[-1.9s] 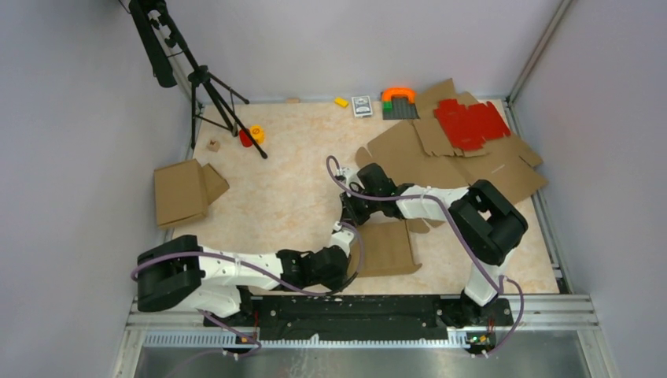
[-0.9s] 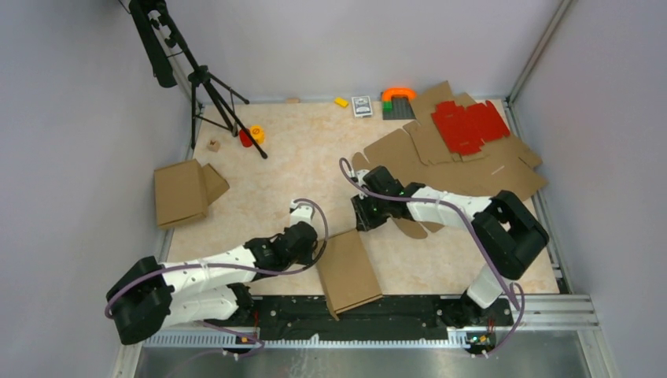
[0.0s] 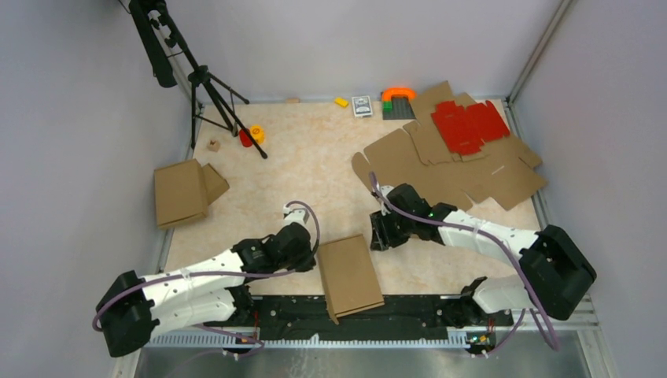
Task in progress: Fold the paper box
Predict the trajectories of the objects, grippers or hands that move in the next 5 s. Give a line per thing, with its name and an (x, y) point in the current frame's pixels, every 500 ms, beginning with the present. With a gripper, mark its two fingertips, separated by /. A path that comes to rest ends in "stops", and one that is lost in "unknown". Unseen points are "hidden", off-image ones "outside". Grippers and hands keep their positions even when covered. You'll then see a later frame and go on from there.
brown cardboard box: (349, 276) (351, 276) (338, 246) (338, 242) (339, 239) (346, 231) (364, 219) (359, 220) (354, 223) (349, 227) (347, 229)
robot's left gripper: (314, 261)/(315, 262) (321, 270)/(322, 270) (309, 247)/(310, 247) (309, 248)/(310, 248) (308, 250)/(309, 250) (311, 250)/(311, 250) (333, 232)/(333, 232) (348, 235)/(348, 235) (355, 243)/(355, 243) (337, 238)/(344, 240) (312, 210)/(333, 214)
robot's right gripper: (371, 247)/(380, 244) (369, 262)/(372, 261) (353, 229)/(354, 229) (353, 224)/(354, 224) (356, 221)/(356, 221) (361, 219)/(362, 219) (363, 221)/(363, 221) (353, 220)/(353, 220) (340, 224)/(340, 224) stops

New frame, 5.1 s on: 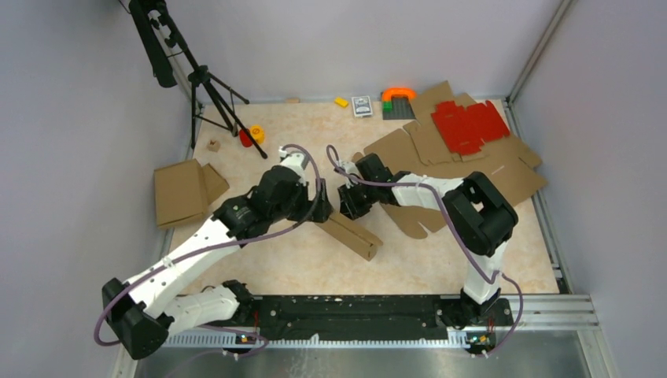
brown cardboard box: (346, 230) (345, 229) (345, 229) (345, 229) (345, 229) (344, 228) (343, 227) (342, 227) (336, 229) (328, 229) (319, 229)
robot's left gripper: (302, 205)/(330, 207) (301, 203)/(321, 181) (308, 212)/(322, 184) (320, 214)/(331, 199) (313, 221)/(327, 203) (313, 221)/(327, 203) (319, 213)/(325, 206) (319, 212)/(325, 205) (308, 218)/(314, 211) (288, 224)/(290, 215) (279, 231)/(280, 222)
robot's right gripper: (339, 221)/(342, 219) (353, 206)/(359, 204) (374, 190)/(385, 185) (378, 192)/(389, 187) (381, 192)/(392, 188) (384, 199)/(395, 194) (383, 209)/(393, 204) (378, 237)/(385, 231) (367, 247)/(379, 238) (359, 228)/(372, 215) (347, 229)/(354, 215)

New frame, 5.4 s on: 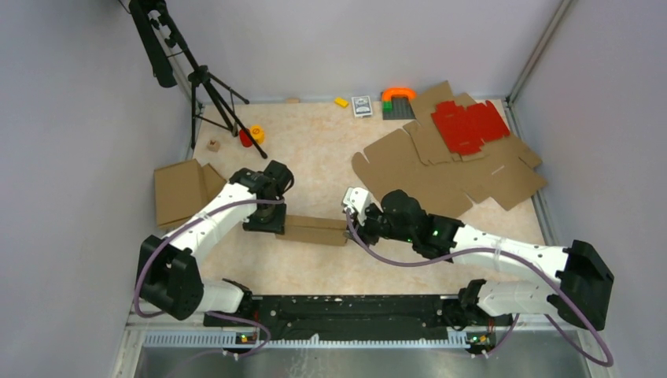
brown cardboard box: (312, 230) (313, 227) (315, 225) (315, 224) (317, 228) (316, 230) (316, 231) (319, 232) (330, 236) (342, 240) (336, 237)
robot's left gripper: (281, 232)/(282, 223) (282, 230)/(283, 221) (284, 229)/(285, 220) (284, 229)/(285, 221) (285, 231)/(286, 223) (286, 230)/(288, 221) (285, 228)/(288, 220) (279, 220)/(297, 201) (268, 191)/(297, 181) (297, 169)/(318, 187) (320, 188)/(321, 220)
robot's right gripper: (343, 233)/(349, 218) (347, 228)/(351, 219) (349, 219)/(351, 215) (348, 213)/(348, 212) (343, 218)/(348, 214) (333, 235)/(349, 207) (326, 240)/(334, 216) (333, 235)/(336, 226) (345, 239)/(348, 230) (352, 239)/(356, 230) (346, 234)/(348, 226)

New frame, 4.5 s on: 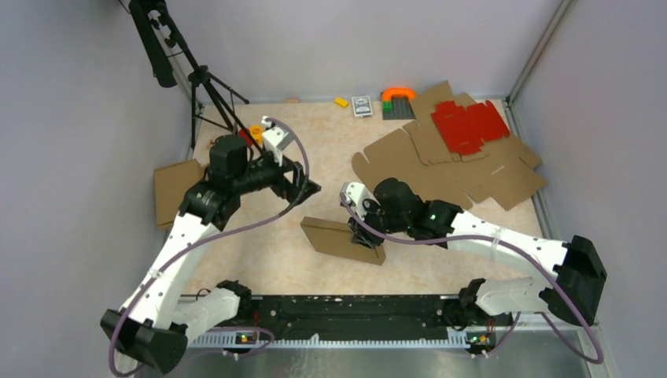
brown cardboard box: (343, 240) (336, 237) (336, 233) (338, 229) (340, 224) (340, 223) (340, 223) (343, 223) stops
robot's left gripper: (299, 167)/(319, 186) (320, 191)/(321, 223) (321, 202)/(323, 227) (324, 208)/(326, 237) (321, 207)/(326, 233) (325, 214)/(328, 233) (327, 218)/(329, 228) (331, 219)/(333, 228) (338, 219)/(340, 227) (335, 223)/(338, 232) (332, 226)/(335, 235)
robot's right gripper: (351, 238)/(355, 229) (347, 234)/(348, 226) (348, 233)/(348, 224) (347, 226)/(347, 217) (351, 219)/(350, 210) (352, 218)/(350, 209) (353, 218)/(352, 210) (353, 214)/(353, 193) (380, 205)/(392, 190) (383, 212)/(392, 200) (383, 210)/(390, 200)

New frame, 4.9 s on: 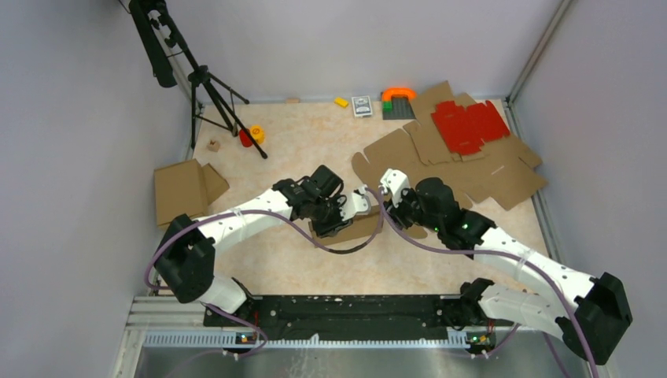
robot's right gripper: (383, 210)/(390, 201) (380, 209)/(382, 206) stops

